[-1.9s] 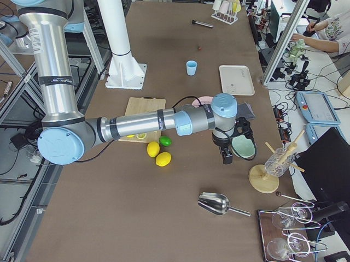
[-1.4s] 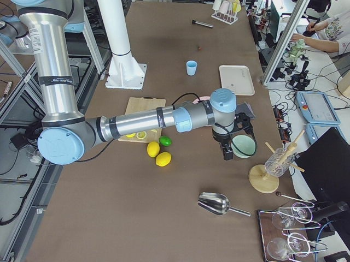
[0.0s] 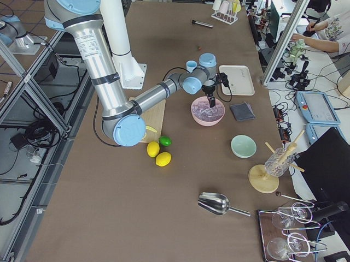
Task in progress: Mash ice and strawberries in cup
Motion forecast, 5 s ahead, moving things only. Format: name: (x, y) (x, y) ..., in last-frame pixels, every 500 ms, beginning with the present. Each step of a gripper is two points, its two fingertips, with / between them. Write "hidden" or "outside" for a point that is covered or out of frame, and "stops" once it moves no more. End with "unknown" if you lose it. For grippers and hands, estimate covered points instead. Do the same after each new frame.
robot's right gripper: (207, 96)/(212, 107) (207, 102)/(211, 112) (207, 105)/(210, 114) (206, 107)/(209, 114) (206, 107)/(209, 113) (207, 108)/(208, 112) (208, 105)/(209, 108) (208, 83)/(209, 86) (201, 63)/(202, 66) (195, 56)/(195, 59) (194, 59)/(194, 62)

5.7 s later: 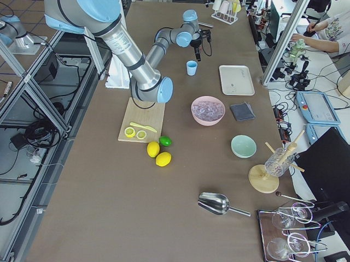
clear ice cube: (205, 112) (205, 112) (205, 112) (205, 112) (205, 112) (205, 112) (205, 112) (204, 110) (204, 100) (203, 90) (202, 80)
robot's right gripper: (197, 54)/(198, 61) (205, 66)/(210, 76) (206, 93)/(213, 102) (207, 105)/(212, 112) (204, 104)/(208, 111) (203, 105)/(207, 112) (202, 107)/(206, 113) (201, 107)/(204, 112) (201, 108)/(202, 110) (200, 100)/(202, 103) (203, 73)/(205, 76)

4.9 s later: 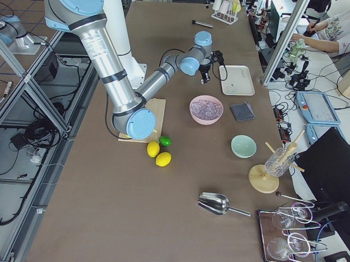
clear ice cube: (203, 82) (198, 74) (194, 67) (191, 61) hidden hidden hidden hidden hidden hidden hidden
robot's right gripper: (204, 80)/(205, 82) (199, 59)/(200, 61) (192, 57)/(192, 59) (192, 60)/(192, 62) (196, 57)/(197, 63) (203, 63)/(206, 73) (205, 84)/(210, 93) (209, 99)/(216, 107) (211, 110)/(218, 118) (210, 104)/(216, 113) (206, 107)/(212, 115)

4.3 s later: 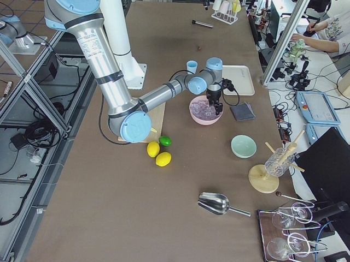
clear ice cube: (209, 115) (209, 115) (209, 115) (209, 115) (209, 110) (208, 106) (206, 97) (199, 76) (192, 59) hidden hidden
robot's right gripper: (211, 107)/(217, 115) (207, 105)/(213, 113) (206, 109)/(211, 115) (205, 110)/(210, 116) (206, 112)/(208, 115) (206, 111)/(208, 114) (205, 93)/(207, 96) (197, 66)/(198, 68) (192, 56)/(192, 58) (191, 59)/(192, 61) (191, 60)/(193, 63)

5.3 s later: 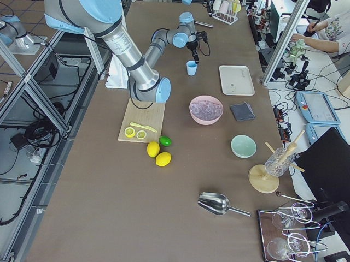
red strawberry: (200, 48) hidden hidden (200, 48) (200, 48) (200, 48) (200, 48) (200, 49) (197, 54) (193, 61) hidden
robot's left gripper: (211, 14)/(210, 18) (207, 32)/(205, 36) (200, 43)/(198, 48) (200, 44)/(199, 49) (200, 44)/(199, 50) (200, 46)/(199, 50) (199, 48)/(199, 50) (200, 47)/(200, 49) (197, 56)/(197, 58) (192, 61)/(192, 63) (192, 62)/(192, 64)
robot's right gripper: (194, 57)/(197, 64) (202, 67)/(207, 77) (200, 105)/(208, 118) (196, 126)/(204, 141) (195, 133)/(204, 147) (193, 138)/(202, 152) (194, 138)/(203, 152) (195, 136)/(204, 151) (195, 135)/(204, 150) (196, 129)/(205, 143) (196, 129)/(205, 143)

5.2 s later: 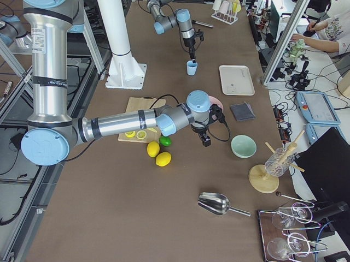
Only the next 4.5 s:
robot's left gripper: (193, 60)/(193, 64) (202, 42)/(203, 49) (214, 19)/(214, 25) (215, 14)/(213, 19) (210, 17)/(208, 22) (206, 20)/(204, 25) (205, 21)/(202, 26) (204, 22)/(202, 26) (203, 23)/(201, 27) (203, 25)/(202, 26)
robot's right gripper: (196, 129)/(205, 144) (197, 129)/(205, 143) (200, 129)/(209, 143) (202, 130)/(211, 144) (204, 131)/(213, 145) (203, 130)/(213, 144) (202, 131)/(211, 145) (199, 131)/(208, 145) (196, 134)/(205, 148) (195, 135)/(204, 149)

